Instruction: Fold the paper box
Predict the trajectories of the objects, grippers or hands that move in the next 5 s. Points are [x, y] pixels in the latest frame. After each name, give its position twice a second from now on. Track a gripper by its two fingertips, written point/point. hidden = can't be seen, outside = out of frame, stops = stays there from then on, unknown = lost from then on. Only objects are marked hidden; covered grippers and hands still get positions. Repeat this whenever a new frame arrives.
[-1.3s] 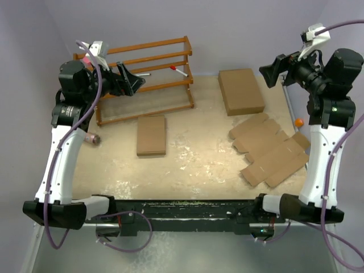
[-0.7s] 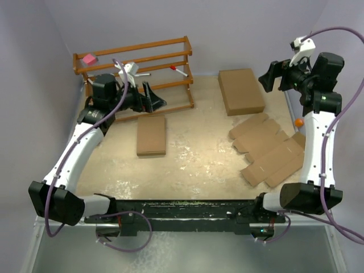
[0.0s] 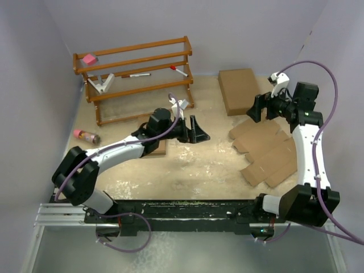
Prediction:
unfolded brown cardboard box blank: [270, 150] [270, 150] [270, 150] [270, 150] [248, 149] [226, 147] [206, 146] [206, 145] [208, 143] stops
robot's left gripper: [198, 136]/[209, 137] [211, 144]/[224, 141] [222, 140]/[232, 136] [230, 134]/[232, 133] [216, 137]/[216, 137] [178, 129]/[178, 129] [177, 123]/[177, 123] [179, 123]/[179, 123] [183, 117]/[183, 117] [190, 116]/[190, 116] [191, 117]/[191, 117]
robot's right gripper: [248, 111]/[265, 105] [250, 112]/[268, 106] [251, 111]/[268, 106] [251, 111]/[268, 105] [251, 111]/[268, 105] [243, 122]/[255, 112] [243, 131]/[253, 124] [236, 136]/[243, 130] [231, 115]/[238, 103] [223, 117]/[228, 103] [226, 113]/[226, 112]

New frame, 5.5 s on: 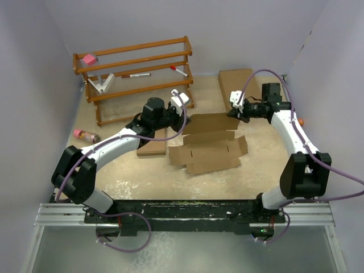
robot's left gripper: [189, 118]/[191, 120] [174, 124]/[183, 129] [158, 141]/[171, 144] [173, 119]/[183, 134] [186, 110]/[194, 124] [192, 117]/[197, 128] [196, 128]/[196, 129] [192, 129]/[192, 129] [186, 135]/[186, 135] [184, 133]/[184, 133] [181, 137]/[181, 137]
robot's right gripper: [228, 114]/[228, 114] [232, 116]/[232, 116] [231, 118]/[231, 118] [229, 121]/[229, 120] [225, 116]/[225, 116] [225, 117]/[225, 117] [225, 116]/[225, 116] [224, 122]/[227, 104] [238, 115]/[246, 103] [244, 112]/[250, 103] [234, 119]/[237, 113]

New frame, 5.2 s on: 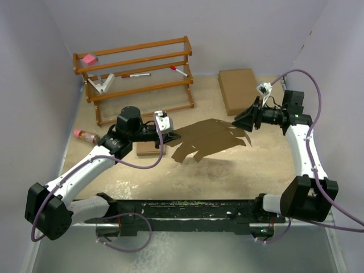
unfolded brown cardboard box blank: [209, 138] [209, 142] [208, 140] [207, 139] [207, 139] [207, 139] [204, 140] [195, 128] [192, 121] [194, 119] [196, 116]
robot's left gripper: [181, 136]/[181, 136] [181, 137]/[181, 137] [180, 137]/[180, 137] [180, 138]/[180, 138] [179, 138]/[179, 138] [179, 138]/[179, 138] [176, 136]/[176, 136] [166, 127]/[166, 127] [163, 121]/[163, 121] [165, 118]/[165, 119] [165, 117]/[166, 117]
robot's right gripper: [232, 123]/[235, 118] [230, 132]/[233, 130] [235, 131]/[240, 109] [229, 132]/[229, 115] [224, 132]/[223, 121] [221, 129]/[221, 129] [223, 141]/[221, 118] [252, 97]/[267, 81] [246, 108]/[254, 103] [245, 104]/[250, 100] [241, 108]/[244, 100]

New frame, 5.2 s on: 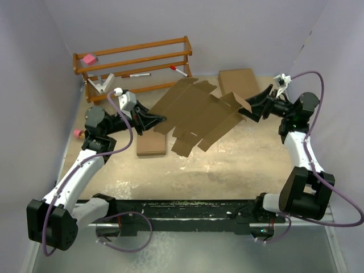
unfolded brown cardboard box blank: [197, 115] [195, 113] [191, 109] [189, 105] [188, 99] [187, 91] stops
robot's left gripper: [166, 117]/[166, 117] [164, 113]/[164, 113] [161, 110]/[161, 110] [159, 112]/[159, 112] [154, 99]/[154, 99] [154, 92]/[154, 92] stops
robot's right gripper: [239, 109]/[243, 101] [236, 111]/[239, 103] [234, 112]/[237, 104] [251, 95]/[254, 95] [251, 92]/[255, 96] [250, 84]/[254, 81] [248, 90]/[252, 83] [246, 90]/[249, 83] [242, 92]/[244, 86] [247, 86]/[249, 82] [240, 89]/[242, 87]

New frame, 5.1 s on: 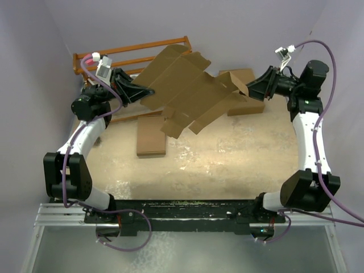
unfolded brown cardboard box blank: [187, 90] [187, 90] [185, 92] [183, 91] [181, 90] [179, 90] [178, 89] [177, 89] [179, 86] [180, 81] [179, 77]
robot's left gripper: [154, 90]/[154, 90] [154, 89]/[154, 89] [153, 89]/[153, 89] [153, 86]/[153, 87] [152, 83]/[152, 83] [152, 82]/[152, 83] [152, 81]/[152, 81] [151, 81]/[151, 81] [153, 80]/[153, 80] [153, 74]/[153, 74] [150, 71]/[150, 71]
robot's right gripper: [240, 90]/[242, 87] [236, 95]/[237, 93] [232, 100]/[233, 98] [229, 104]/[229, 99] [226, 108]/[226, 101] [224, 108]/[225, 99] [221, 109]/[222, 100] [219, 109]/[220, 100] [219, 108]/[220, 98] [220, 103]/[221, 86] [226, 102]/[226, 93]

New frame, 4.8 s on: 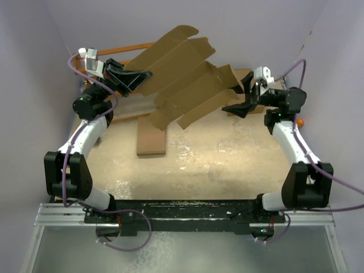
unfolded brown cardboard box blank: [181, 78] [177, 76] [175, 73] stops
robot's left gripper: [150, 71]/[150, 71] [148, 70]/[148, 71] [144, 69]/[144, 69] stops
robot's right gripper: [223, 107]/[223, 90] [229, 108]/[229, 101] [241, 97]/[246, 87] [240, 85]/[247, 71] [243, 83]/[255, 70] [241, 82]/[243, 81] [233, 84]/[233, 83] [233, 84]/[233, 84] [233, 84]/[234, 82] [235, 82]/[236, 80] [232, 82]/[232, 80]

